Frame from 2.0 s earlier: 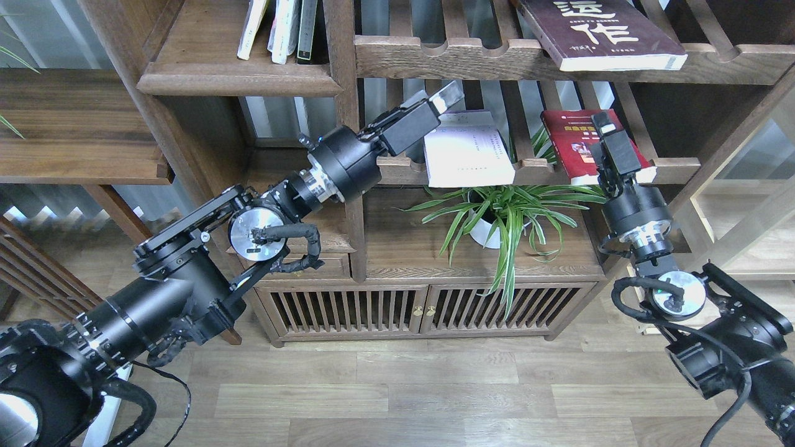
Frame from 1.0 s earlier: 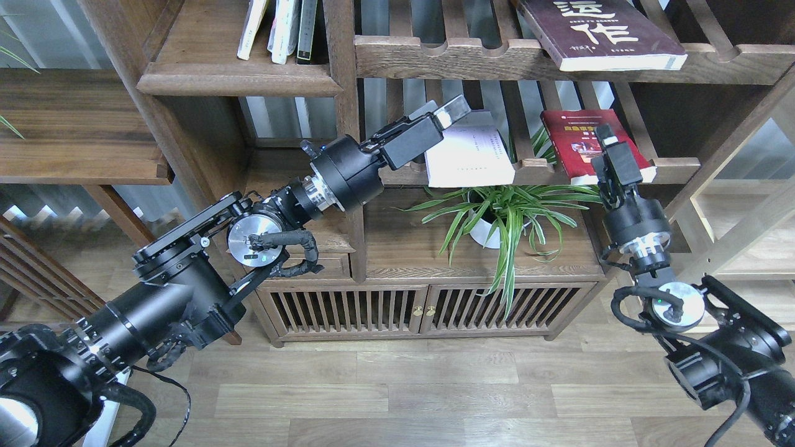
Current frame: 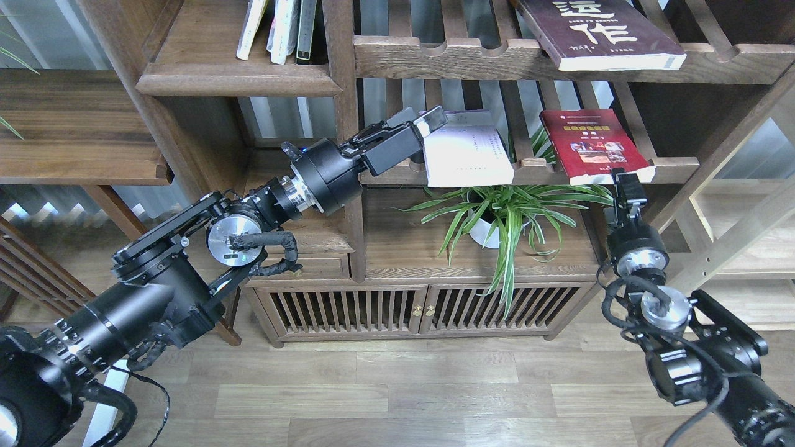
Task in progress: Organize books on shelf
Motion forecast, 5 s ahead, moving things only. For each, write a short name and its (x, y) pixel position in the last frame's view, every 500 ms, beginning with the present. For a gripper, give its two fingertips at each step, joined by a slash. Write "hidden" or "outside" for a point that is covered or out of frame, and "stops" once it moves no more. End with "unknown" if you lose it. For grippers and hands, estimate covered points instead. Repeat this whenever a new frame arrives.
red book: (596, 145) (596, 145) (596, 145) (597, 145) (606, 140) (590, 136) (535, 137) (484, 152) (438, 164) (411, 172) (388, 179)
robot's left gripper: (421, 85)/(449, 150) (421, 83)/(449, 148) (414, 78)/(444, 143) (413, 79)/(442, 144) (407, 86)/(438, 148) (386, 117)/(422, 171) (384, 138)/(422, 187) (375, 149)/(412, 196) (371, 153)/(408, 198) (370, 152)/(407, 197) (384, 161)/(408, 191)
robot's right gripper: (639, 195)/(588, 200) (623, 184)/(581, 187) (613, 182)/(581, 185) (601, 175)/(597, 175) (608, 171)/(606, 171) (590, 174)/(588, 174) (539, 175)/(537, 176) (497, 189)/(495, 190) (457, 200)/(456, 201) (419, 211)/(417, 212) (414, 214)/(412, 215)

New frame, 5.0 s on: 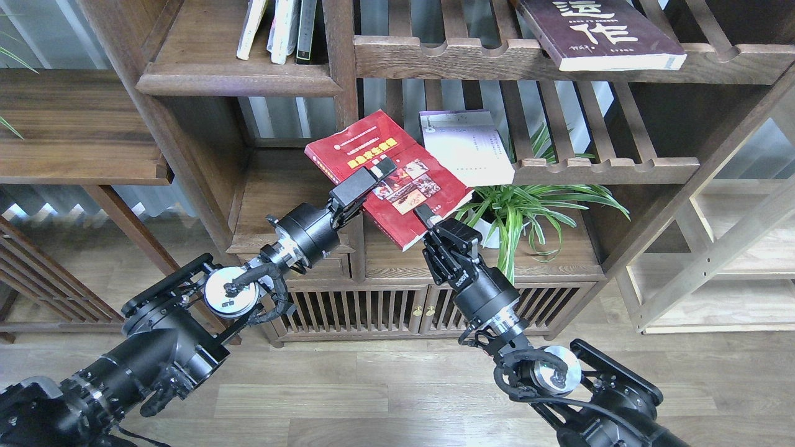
red book: (388, 179) (391, 174) (395, 168) (401, 162) (402, 169) (404, 172) (404, 176) (406, 176) (416, 192) (393, 168) (357, 109)
robot's left gripper: (384, 161)/(408, 190) (394, 170)/(395, 172) (397, 174)/(398, 175) (399, 172)/(400, 173) (398, 171)/(399, 172) (399, 168)/(400, 170) (399, 168)/(401, 170) (401, 171)/(402, 172) (415, 185)/(416, 186) (392, 157)/(393, 159) (351, 97)/(351, 99)
robot's right gripper: (414, 214)/(412, 215) (414, 214)/(412, 215) (455, 206)/(413, 228) (478, 194)/(432, 213) (465, 211)/(421, 232) (447, 220)/(429, 229) (438, 235)/(429, 239) (453, 229)/(413, 248) (495, 212)/(450, 227) (520, 200)/(474, 211) (512, 199)/(467, 214)

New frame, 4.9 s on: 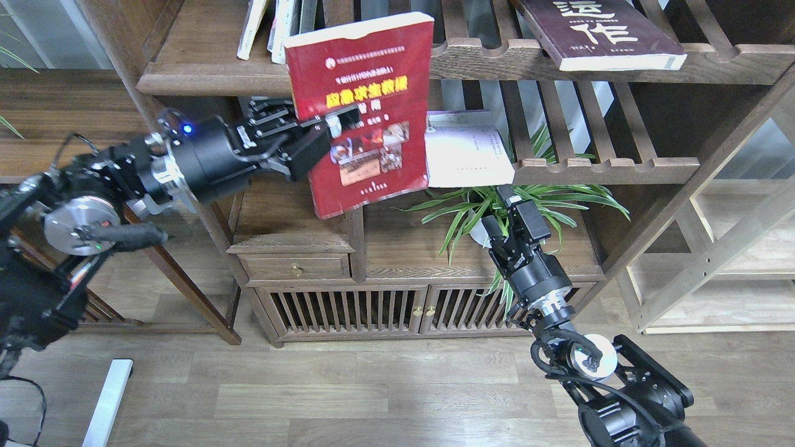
red book: (364, 115) (301, 55) (243, 15) (168, 8) (170, 4) (186, 1) (196, 0) (203, 0) (205, 0) (207, 8) (213, 17)
robot's left gripper: (358, 107)/(358, 109) (289, 17)/(289, 19) outside outside outside outside outside outside outside outside outside
robot's right gripper: (513, 199)/(467, 213) (509, 201)/(464, 216) (505, 207)/(460, 223) (486, 216)/(442, 235) (482, 218)/(438, 238) (482, 232)/(438, 252) (480, 234)/(437, 254) (475, 230)/(432, 250) (467, 231)/(425, 252) stops

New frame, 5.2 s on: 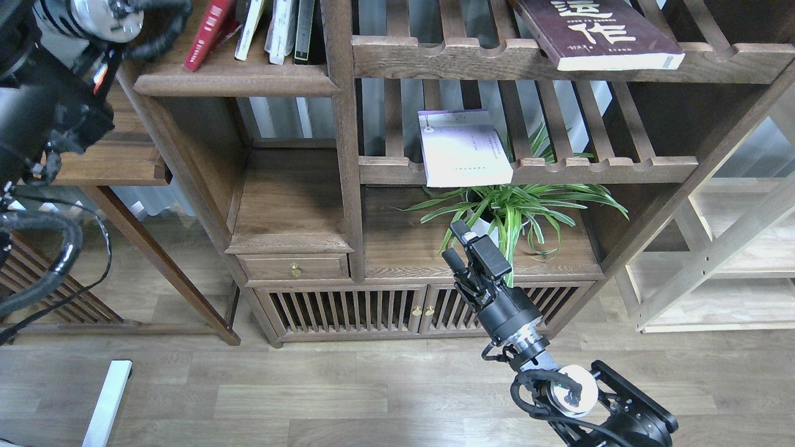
white book: (466, 149) (466, 149) (466, 149) (466, 149) (466, 149) (466, 149) (466, 149) (467, 146) (464, 139) (443, 143) (419, 168)
robot's left gripper: outside outside outside outside (249, 65)/(295, 129) (303, 146)/(343, 203) (334, 184)/(367, 240) (338, 190)/(371, 246) (331, 194)/(364, 248) (294, 181)/(338, 226) (310, 187)/(351, 231)
robot's right gripper: (470, 229)/(427, 251) (511, 212)/(466, 230) (536, 210)/(490, 225) (508, 190)/(463, 203) (484, 198)/(442, 209) (491, 182)/(451, 193) (495, 173)/(466, 179) (485, 173)/(477, 174) (485, 168)/(482, 168) (466, 175)/(464, 175) (433, 205)/(432, 206)

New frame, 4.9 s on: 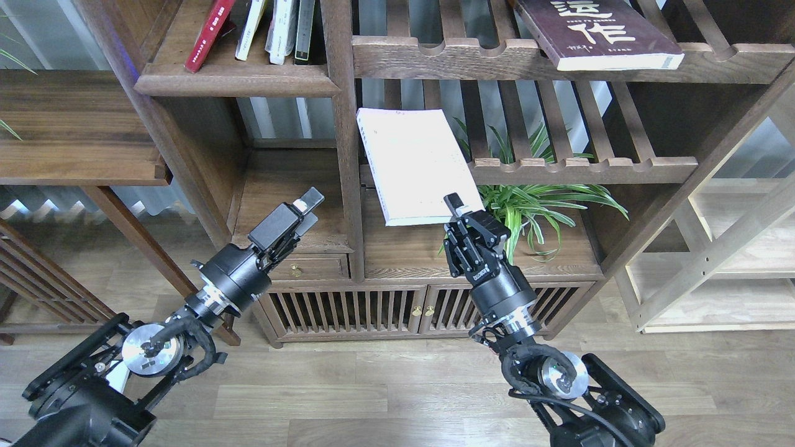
white book: (419, 165) (420, 184) (393, 197) (354, 215) (346, 222) (342, 222) (342, 221) (344, 215) (349, 217) (336, 216) (272, 144)
robot's left gripper: (305, 185)/(347, 228) (303, 186)/(344, 229) (306, 169)/(345, 209) (320, 180)/(355, 220) (316, 184)/(343, 216) (322, 186)/(345, 213) (328, 193)/(345, 214) (342, 206)/(344, 209) (350, 208)/(352, 210) (337, 205)/(338, 207) (275, 132)/(277, 135)
robot's right gripper: (438, 203)/(436, 204) (436, 221)/(434, 222) (410, 235)/(409, 236) (379, 249)/(377, 250) (372, 255)/(370, 257) (369, 255)/(367, 257) (369, 256)/(367, 257) (368, 255)/(365, 257) (389, 250)/(354, 278) (420, 230)/(380, 257) (432, 219)/(393, 245)

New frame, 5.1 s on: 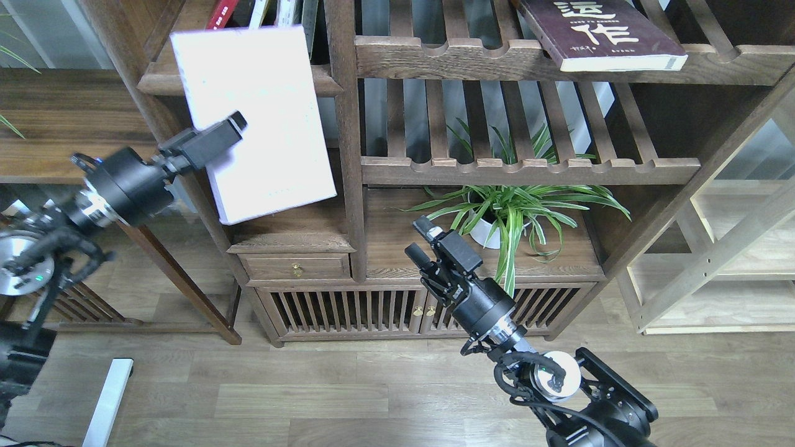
white book: (255, 124) (199, 62) (170, 10) (165, 3) (147, 1) (131, 0) (122, 0) hidden hidden hidden hidden
robot's left gripper: (253, 107)/(255, 110) (190, 28)/(190, 28) outside outside outside outside outside outside outside outside outside
robot's right gripper: (428, 222)/(389, 250) (415, 230)/(377, 261) (406, 232)/(369, 265) (408, 232)/(369, 266) (409, 236)/(370, 270) (407, 238)/(368, 273) (407, 240)/(368, 275) (409, 239)/(370, 274) (409, 249)/(370, 283) (400, 257)/(362, 294) (399, 264)/(361, 301)

